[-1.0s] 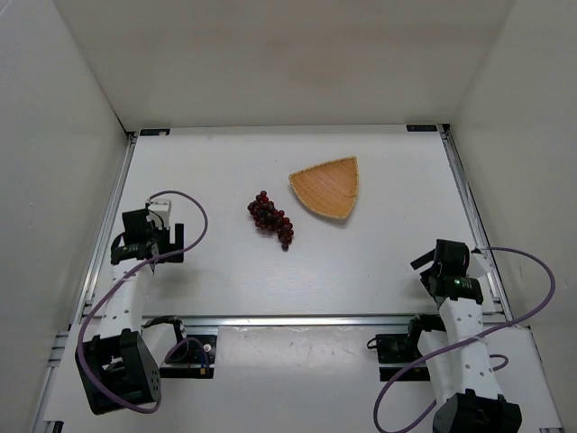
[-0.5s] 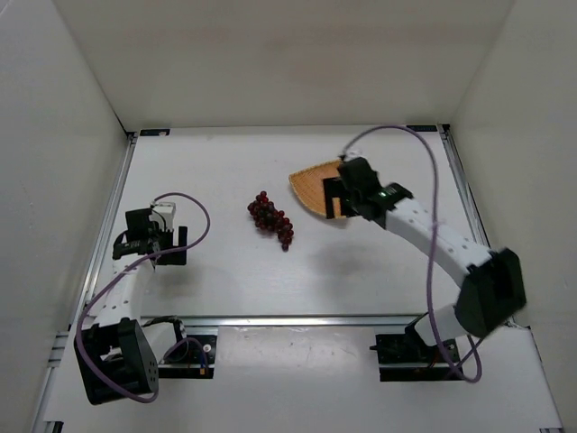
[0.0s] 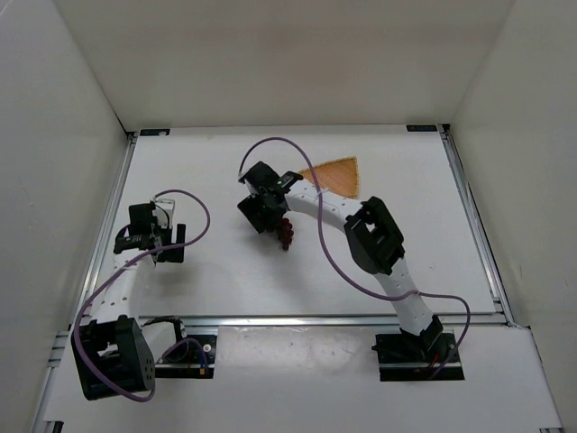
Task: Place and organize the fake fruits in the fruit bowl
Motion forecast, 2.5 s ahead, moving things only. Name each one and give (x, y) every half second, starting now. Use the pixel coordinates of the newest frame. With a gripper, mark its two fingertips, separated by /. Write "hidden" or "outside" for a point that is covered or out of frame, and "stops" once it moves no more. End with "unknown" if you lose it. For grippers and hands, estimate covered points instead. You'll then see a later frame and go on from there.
bunch of dark red grapes: (271, 219) (280, 217) (325, 174) (331, 187) stops
right gripper: (259, 232)/(273, 223) (273, 214)/(286, 210) (315, 166)/(329, 166) (351, 190)/(366, 195) (426, 235)/(438, 247) (426, 248)/(437, 260)

